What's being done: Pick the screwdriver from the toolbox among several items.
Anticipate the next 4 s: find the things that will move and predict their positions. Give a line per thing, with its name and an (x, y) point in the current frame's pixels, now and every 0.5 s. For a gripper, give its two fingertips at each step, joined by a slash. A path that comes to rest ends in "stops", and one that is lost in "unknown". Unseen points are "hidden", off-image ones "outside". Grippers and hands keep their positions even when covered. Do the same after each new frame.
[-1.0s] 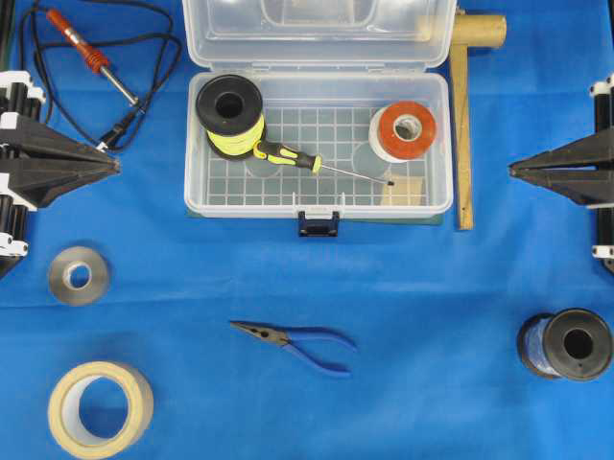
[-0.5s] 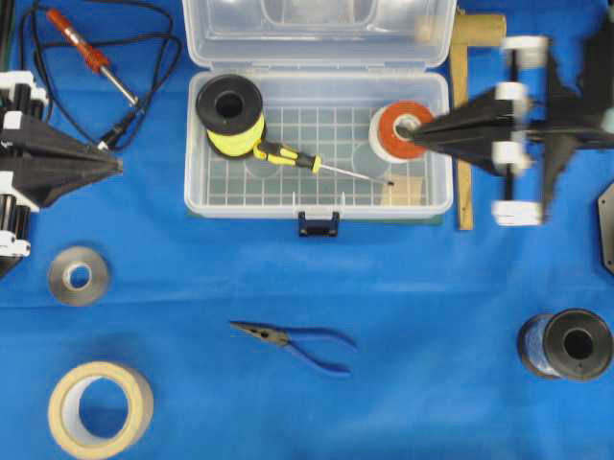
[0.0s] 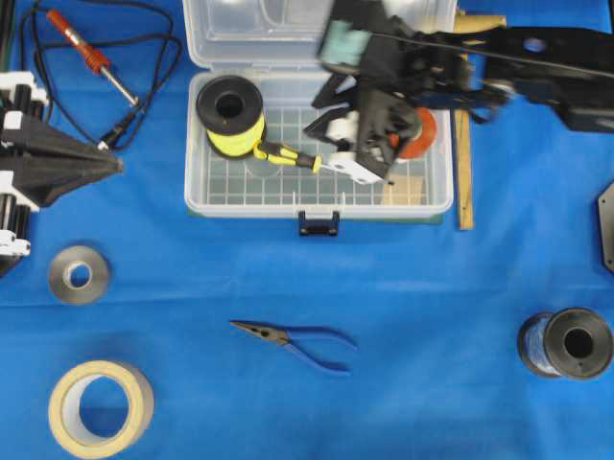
yellow and black screwdriver: (321, 165) (321, 165) (321, 169) (340, 152) (348, 237) (318, 304) (310, 302) stops
robot's right gripper: (309, 136)/(324, 101) (285, 176)/(308, 134) (294, 169)/(303, 152) (306, 153)/(317, 135) (314, 231)/(325, 208) (285, 305)/(294, 283) (276, 304)/(285, 283) (310, 280)/(331, 226) (463, 238)/(473, 177)

